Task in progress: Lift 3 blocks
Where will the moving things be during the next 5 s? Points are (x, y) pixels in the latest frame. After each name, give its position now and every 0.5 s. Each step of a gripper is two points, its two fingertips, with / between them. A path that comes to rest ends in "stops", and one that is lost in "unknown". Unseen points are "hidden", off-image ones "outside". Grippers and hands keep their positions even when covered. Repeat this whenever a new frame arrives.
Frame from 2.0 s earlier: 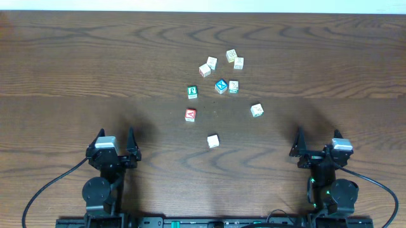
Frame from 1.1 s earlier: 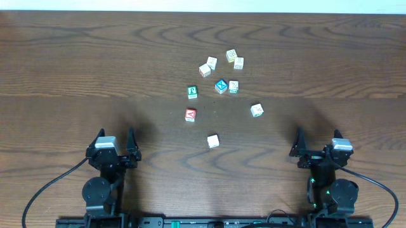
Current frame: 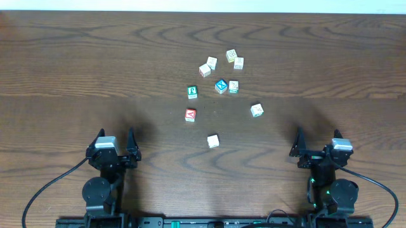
robot's right gripper: (300, 128)/(334, 131) (300, 128)/(334, 131) (300, 128)/(334, 131) (300, 128)/(334, 131) (301, 128)/(335, 130) (299, 127)/(333, 128) (289, 125)/(322, 121) (285, 106)/(315, 108) (269, 83)/(298, 82) (250, 104)/(274, 96) (254, 107)/(272, 102)

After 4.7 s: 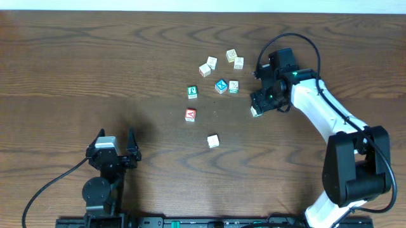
white block with green side: (257, 110) (257, 110) (257, 110) hidden hidden hidden hidden (240, 132) (235, 134) stops
robot's right gripper: (254, 105)/(272, 99) (255, 112)/(272, 107) (251, 112)/(267, 107) (248, 111)/(262, 106) (249, 111)/(260, 107) (251, 113)/(258, 111) (252, 123)/(258, 122) (232, 135)/(239, 133) (224, 131)/(241, 131) (213, 100)/(239, 98) (211, 101)/(237, 97)

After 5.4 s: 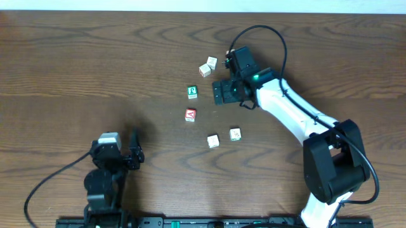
robot's left gripper: (111, 125)/(137, 126) (144, 91)/(167, 96) (177, 103)/(197, 110) (180, 100)/(201, 106) (182, 103)/(202, 108) (195, 98)/(214, 106) (191, 100)/(210, 101) (190, 106)/(206, 104) (187, 111)/(200, 109) (186, 108)/(201, 107) (190, 102)/(206, 100)
robot's right gripper: (216, 94)/(243, 91) (245, 84)/(273, 84) (267, 87)/(293, 89) (266, 89)/(291, 91) (266, 90)/(290, 92) (266, 91)/(290, 94) stops

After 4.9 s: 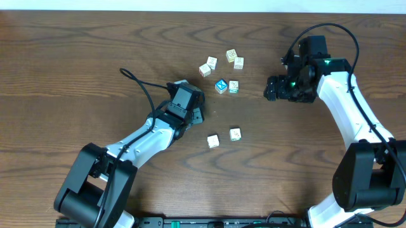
robot's left gripper: (191, 104)/(206, 101) (190, 104)/(203, 102) (190, 104)/(202, 103) (190, 105)/(199, 105) (189, 107)/(197, 108) (196, 118)/(204, 119) (203, 137)/(211, 137) (211, 138)/(219, 138) (215, 137)/(224, 136) (212, 139)/(221, 138) (210, 139)/(219, 138)

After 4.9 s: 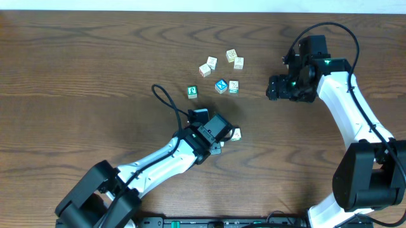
robot's left gripper: (210, 138)/(219, 137) (210, 139)/(219, 138) (209, 140)/(218, 139) (211, 139)/(220, 138) (207, 142)/(224, 141) (199, 148)/(217, 148) (205, 134)/(223, 135) (196, 119)/(197, 119) (188, 119)/(190, 119) (196, 130)/(197, 130) (206, 134)/(207, 134)
robot's right gripper: (268, 93)/(292, 94) (268, 93)/(292, 94) (268, 93)/(292, 94) (268, 92)/(292, 94) (268, 92)/(292, 94) (270, 93)/(290, 94) (279, 103)/(279, 103) (266, 126)/(266, 126) (253, 127)/(253, 127) (239, 134)/(239, 134) (239, 137)/(239, 137)

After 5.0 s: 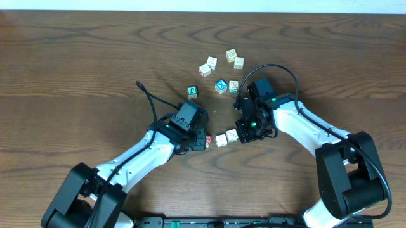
robot's right gripper: (239, 137)/(239, 137) (241, 143)/(241, 143) (239, 142)/(239, 142) (243, 139)/(243, 139) (243, 138)/(243, 138) (239, 133)/(239, 133) (236, 133)/(236, 133) (234, 134)/(234, 134) (237, 140)/(237, 140) (239, 135)/(239, 135) (232, 130)/(232, 130)

